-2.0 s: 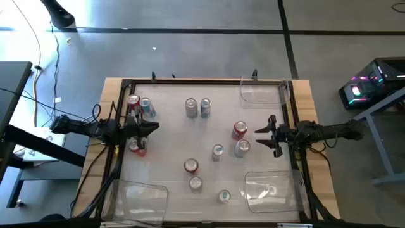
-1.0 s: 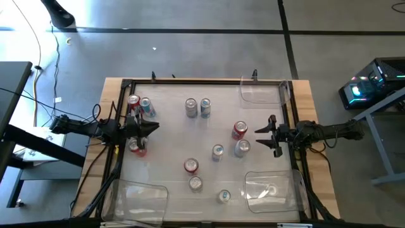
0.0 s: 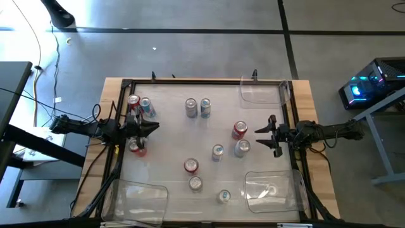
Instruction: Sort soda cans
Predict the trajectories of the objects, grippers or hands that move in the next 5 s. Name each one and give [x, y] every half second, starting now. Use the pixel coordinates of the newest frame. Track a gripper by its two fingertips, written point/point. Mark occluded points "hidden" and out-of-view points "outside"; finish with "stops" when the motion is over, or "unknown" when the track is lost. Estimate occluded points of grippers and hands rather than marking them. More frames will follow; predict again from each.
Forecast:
robot's left gripper: [159, 124]/[159, 126] [149, 121]/[149, 123] [178, 113]/[179, 115] [195, 130]/[196, 140] [198, 142]/[198, 156] [190, 141]/[190, 155] [189, 154]/[185, 167] [190, 157]/[185, 171] [197, 159]/[191, 173] [199, 161]/[192, 175] [197, 153]/[192, 168]

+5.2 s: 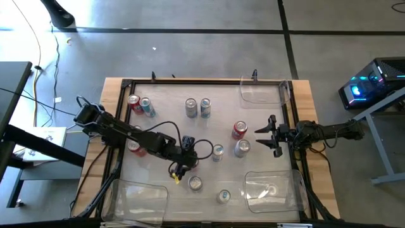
red soda can: [192, 165] [192, 164] [192, 163] [193, 153] [179, 175] [158, 194] [154, 202] [158, 199] [161, 196] stops
robot's left gripper: [196, 153]/[191, 168] [197, 154]/[194, 168] [197, 153]/[195, 166] [196, 142]/[195, 156] [181, 162]/[180, 179] [158, 182]/[162, 196] [153, 187]/[159, 201] [158, 188]/[165, 201] [159, 186]/[167, 200] [161, 167]/[171, 180] [150, 136]/[162, 146]

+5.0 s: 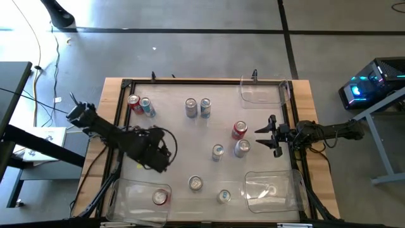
red soda can: [161, 196] [161, 196] [161, 196] [161, 196] [161, 196] [162, 198] [163, 201] [166, 198] [168, 191] stops
red soda can: hidden hidden hidden [140, 147] [141, 160] [142, 185] [147, 205] [155, 210] [161, 206] [163, 206] [165, 207]
clear plastic bin: [140, 202] [140, 202] [140, 202] [140, 202] [140, 202] [141, 202] [142, 204] [146, 203] [148, 201] stops
robot's left gripper: [150, 136]/[162, 146] [129, 140]/[142, 146] [130, 142]/[143, 147] [134, 145]/[145, 149] [139, 153]/[148, 161] [142, 180]/[148, 192] [136, 203]/[144, 215] [151, 206]/[157, 218] [159, 199]/[165, 212] [160, 197]/[167, 211] [165, 201]/[171, 216]

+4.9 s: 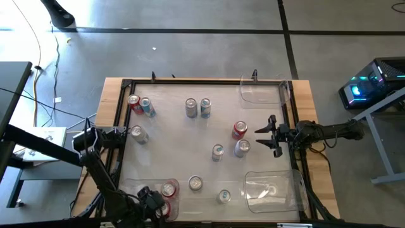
red soda can: [164, 208] [167, 205] [169, 203] stops
robot's left gripper: [163, 201]/[169, 216] [167, 197]/[173, 212] [167, 196]/[174, 211] [169, 196]/[176, 210] [171, 195]/[178, 210] [171, 195]/[178, 210] [171, 196]/[178, 211] [170, 193]/[176, 210] [167, 118]/[178, 132] [150, 86]/[160, 98] [130, 85]/[139, 97]

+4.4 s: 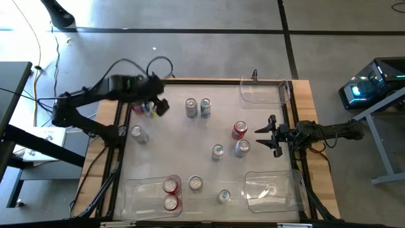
red soda can: [136, 104] [136, 104] [136, 104] [136, 104] hidden hidden hidden [168, 128] [168, 155] [148, 179] hidden
robot's left gripper: [156, 88]/[166, 100] [133, 84]/[142, 97] [125, 93]/[131, 106] [130, 97]/[135, 109] [130, 99]/[134, 110] [127, 98]/[131, 108] [128, 82]/[133, 92] [152, 102]/[156, 113] [157, 147]/[160, 159] [136, 170]/[141, 182] [138, 184]/[144, 196]

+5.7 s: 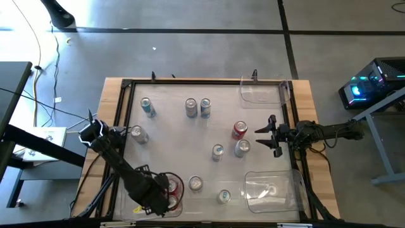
red soda can: [239, 130] [239, 130] [239, 130] [239, 130] [239, 130] [239, 130] [239, 130] [239, 130] [231, 126] [221, 122] [213, 118]
robot's left gripper: [148, 182]/[152, 195] [153, 180]/[157, 194] [153, 179]/[157, 194] [159, 166]/[164, 182] [185, 130]/[192, 147] [198, 126]/[204, 142] [198, 128]/[203, 143] [198, 128]/[203, 144] [197, 130]/[202, 145] [196, 129]/[201, 144] [176, 126]/[183, 140]
robot's right gripper: [255, 140]/[254, 132] [255, 140]/[254, 132] [255, 140]/[254, 132] [255, 140]/[254, 132] [255, 140]/[254, 132] [256, 140]/[254, 132] [261, 126]/[260, 118] [242, 129]/[243, 118] [237, 131]/[239, 119] [235, 130]/[237, 120] [205, 131]/[206, 119]

